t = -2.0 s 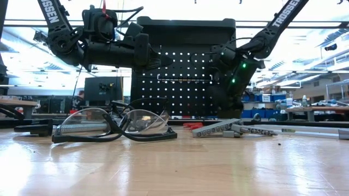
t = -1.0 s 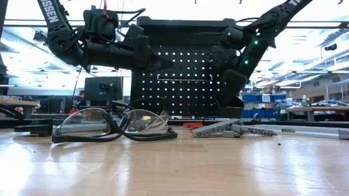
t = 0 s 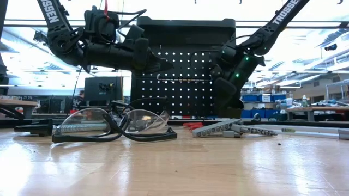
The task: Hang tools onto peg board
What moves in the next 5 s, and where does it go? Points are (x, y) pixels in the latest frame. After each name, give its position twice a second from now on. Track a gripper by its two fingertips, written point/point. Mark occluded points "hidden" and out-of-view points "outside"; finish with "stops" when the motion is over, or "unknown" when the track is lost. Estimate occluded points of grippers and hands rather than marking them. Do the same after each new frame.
robot's right gripper: (212, 110)/(218, 112) (219, 106)/(224, 104) (223, 122)/(227, 114) (216, 116)/(222, 115) (213, 109)/(216, 110) (224, 108)/(227, 104) (236, 108)/(236, 100) (221, 98)/(234, 97) (224, 108)/(238, 108) (225, 111)/(239, 113) (214, 110)/(225, 113)

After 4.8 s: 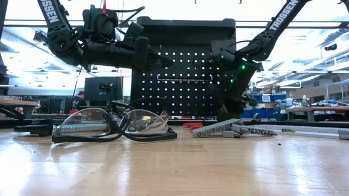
robot's right gripper: (216, 114)/(228, 117) (215, 112)/(225, 115) (216, 113)/(221, 114) (218, 112)/(218, 112) (215, 112)/(222, 113) (215, 109)/(224, 110) (219, 109)/(231, 110) (219, 110)/(232, 109) (223, 108)/(234, 107) (224, 110)/(236, 108) (216, 112)/(227, 113)

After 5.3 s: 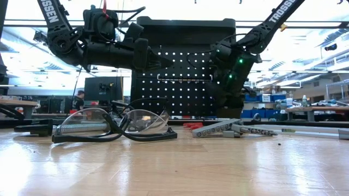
gray bit holder: hidden hidden hidden hidden hidden hidden (221, 100) (221, 94) (227, 94) (239, 96) (240, 104)
robot's right gripper: (215, 111)/(226, 111) (221, 109)/(233, 109) (218, 119)/(229, 120) (213, 116)/(220, 117) (215, 116)/(219, 116) (220, 103)/(222, 103) (220, 101)/(222, 101) (219, 95)/(221, 95) (227, 96)/(228, 96) (244, 98)/(246, 99) (239, 86)/(239, 90)

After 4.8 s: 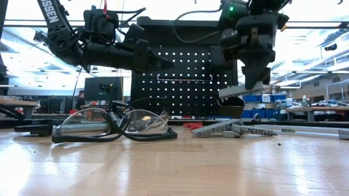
gray bit holder: (240, 90) (241, 119) (248, 125) stops
robot's right gripper: (249, 87)/(249, 91) (250, 80)/(253, 93) (228, 96)/(234, 96) (221, 92)/(231, 91) (218, 102)/(229, 101) (219, 105)/(229, 105) (220, 107)/(230, 106) (218, 117)/(226, 113) (221, 116)/(223, 115) (221, 101)/(223, 100) (224, 102)/(226, 102)

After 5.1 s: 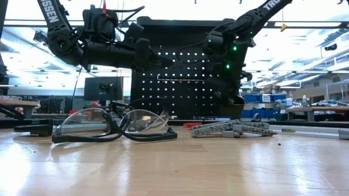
gray bit holder: (248, 125) (239, 126) (229, 126) (224, 126) stops
robot's left gripper: (172, 64)/(173, 63) (172, 65)/(172, 65) (171, 67)/(171, 66) (155, 47)/(155, 46) (117, 48)/(117, 46) (96, 46)/(95, 44) (82, 34)/(82, 34) outside outside (41, 31)/(40, 30) (67, 55)/(66, 55)
robot's right gripper: (224, 101)/(225, 101) (219, 80)/(220, 80) (226, 109)/(228, 112) (227, 71)/(228, 76) (257, 37)/(252, 43) (288, 22)/(285, 24) (290, 4)/(289, 4) (281, 13)/(278, 16) (283, 10)/(281, 13) (294, 26)/(291, 28) (292, 33)/(289, 36)

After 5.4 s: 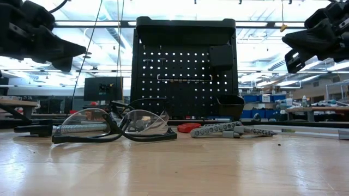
robot's left gripper: (83, 51)/(83, 51) (91, 57)/(90, 56) (94, 55)/(94, 54) (95, 45)/(95, 45) stops
robot's right gripper: (285, 38)/(283, 40) (278, 43)/(277, 45) stops

